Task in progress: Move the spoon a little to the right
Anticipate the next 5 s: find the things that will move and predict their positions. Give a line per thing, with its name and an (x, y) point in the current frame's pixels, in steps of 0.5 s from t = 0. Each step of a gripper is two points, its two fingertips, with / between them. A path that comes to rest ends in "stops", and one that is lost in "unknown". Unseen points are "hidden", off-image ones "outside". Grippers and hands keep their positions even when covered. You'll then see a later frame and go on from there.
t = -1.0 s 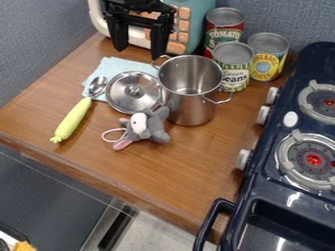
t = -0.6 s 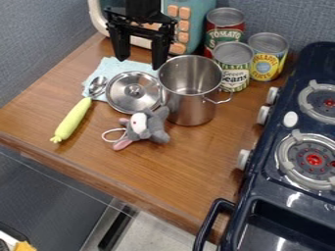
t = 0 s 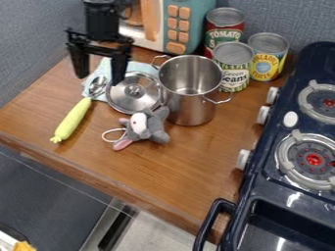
spoon with yellow-green handle: (79, 110) (79, 110) (79, 110) (79, 110) (79, 110) (79, 110) (79, 110) (83, 111) (91, 114) (99, 77) (98, 72)
round steel lid: (134, 93) (134, 93) (134, 93) (134, 93) (134, 93) (134, 93) (134, 93) (135, 92) (136, 92) (148, 77) (140, 85)
black robot gripper: (82, 78)/(116, 85) (72, 94)/(105, 103) (65, 107)/(98, 119) (59, 109)/(94, 114) (50, 112)/(84, 119) (58, 115)/(91, 121) (69, 114)/(96, 118) (79, 112)/(98, 114) (89, 113)/(103, 116) (98, 73)/(113, 78) (97, 67)/(113, 72)

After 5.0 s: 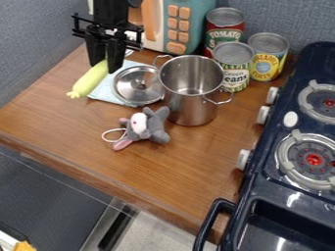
spoon with yellow-green handle: (98, 72) (108, 81) (118, 90) (130, 96) (141, 102) (147, 106) (131, 101) (114, 96) (106, 103) (100, 113) (95, 123)
steel pot with two handles: (192, 90) (192, 90) (196, 91) (209, 96) (221, 100) (228, 103) (216, 100) (204, 97) stops
black robot gripper: (97, 67)/(113, 72) (106, 77)/(121, 83) (117, 86)/(131, 93) (130, 91)/(144, 99) (142, 97)/(157, 105) (149, 101)/(163, 109) (131, 97)/(146, 104) (113, 93)/(129, 99) (105, 99)/(121, 105) (98, 108)/(115, 113) (92, 118)/(110, 121)

